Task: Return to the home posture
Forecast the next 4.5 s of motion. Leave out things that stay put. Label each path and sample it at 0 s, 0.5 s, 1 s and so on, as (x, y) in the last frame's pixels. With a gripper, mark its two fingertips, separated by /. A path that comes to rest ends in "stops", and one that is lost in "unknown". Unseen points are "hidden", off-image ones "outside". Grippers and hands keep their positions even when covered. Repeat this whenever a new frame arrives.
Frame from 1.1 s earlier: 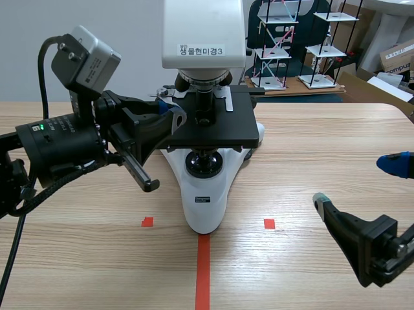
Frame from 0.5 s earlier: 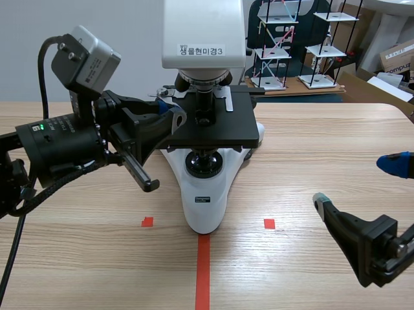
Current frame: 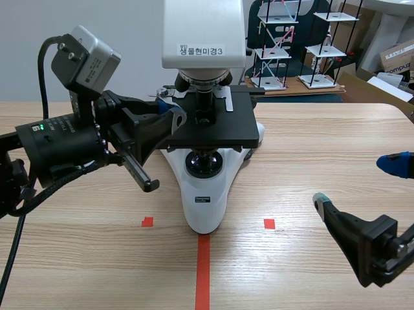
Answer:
robot's left gripper: (178, 113)/(178, 113) (130, 108)/(141, 118) (33, 134)/(79, 178) (17, 138)/(64, 182) stops

